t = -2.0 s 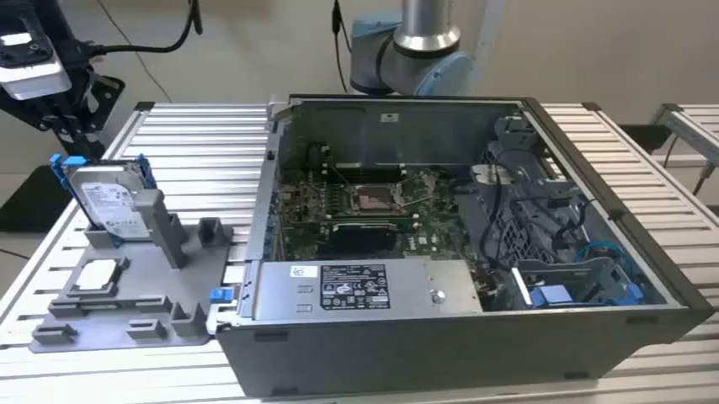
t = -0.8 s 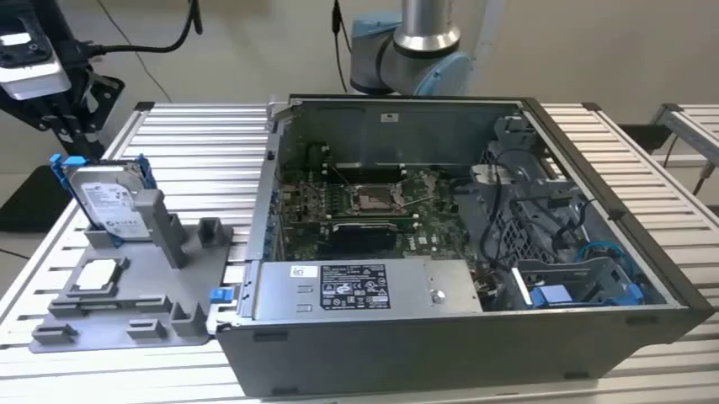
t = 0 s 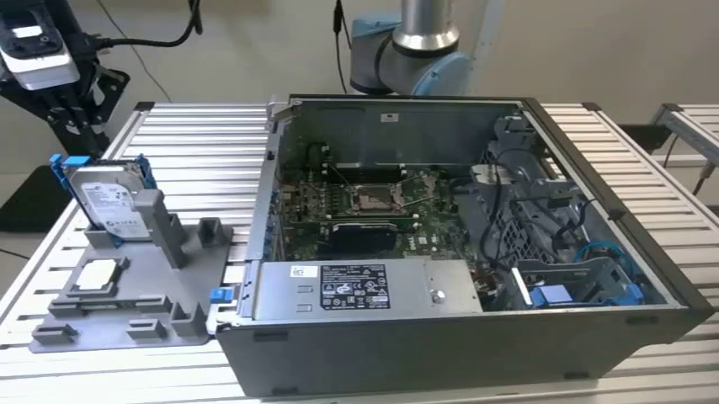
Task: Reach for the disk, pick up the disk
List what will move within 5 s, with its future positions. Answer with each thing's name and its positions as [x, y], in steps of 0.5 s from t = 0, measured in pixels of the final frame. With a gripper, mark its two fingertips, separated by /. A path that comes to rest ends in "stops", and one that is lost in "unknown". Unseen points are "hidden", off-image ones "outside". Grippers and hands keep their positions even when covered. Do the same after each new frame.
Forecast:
black robot gripper: [93, 151]/[99, 150] [93, 144]/[98, 143] [79, 144]/[85, 143] [71, 144]/[76, 143] [65, 146]/[71, 144] stops

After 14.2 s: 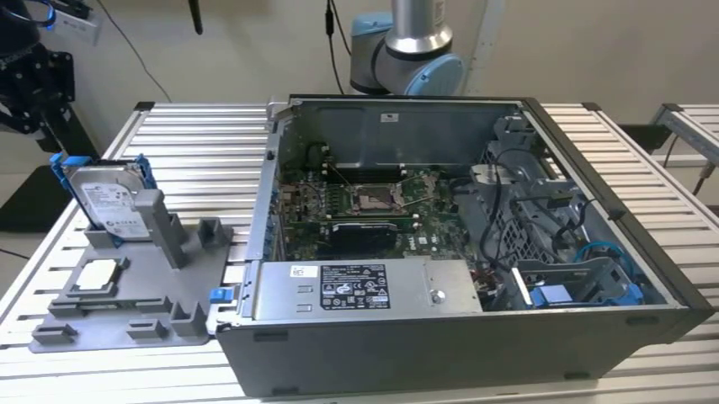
black robot gripper: [60, 154]/[64, 148] [63, 157]/[71, 148] [65, 160]/[78, 148] [68, 164]/[85, 148] [72, 167]/[90, 149] [75, 170]/[94, 151] [78, 174]/[97, 153] [80, 177]/[98, 156] [79, 181]/[98, 159] [79, 185]/[97, 162] [82, 191]/[99, 167]

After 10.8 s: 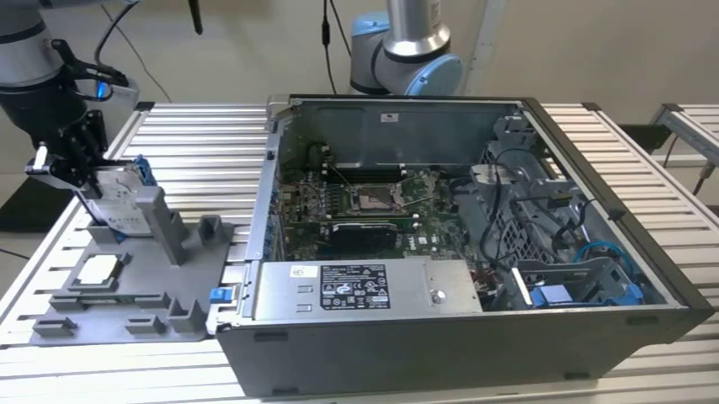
hard disk in blue caddy: [116, 199] [116, 199] [115, 197] [115, 195] [114, 193] [113, 191] [112, 190] [112, 189] [112, 186] stops
black robot gripper: [94, 198]/[101, 187] [94, 198]/[101, 187] [94, 197]/[100, 187] [92, 195]/[99, 185] [91, 193]/[97, 183] [90, 191]/[96, 181] [89, 190]/[96, 180] [88, 189]/[94, 178] stops

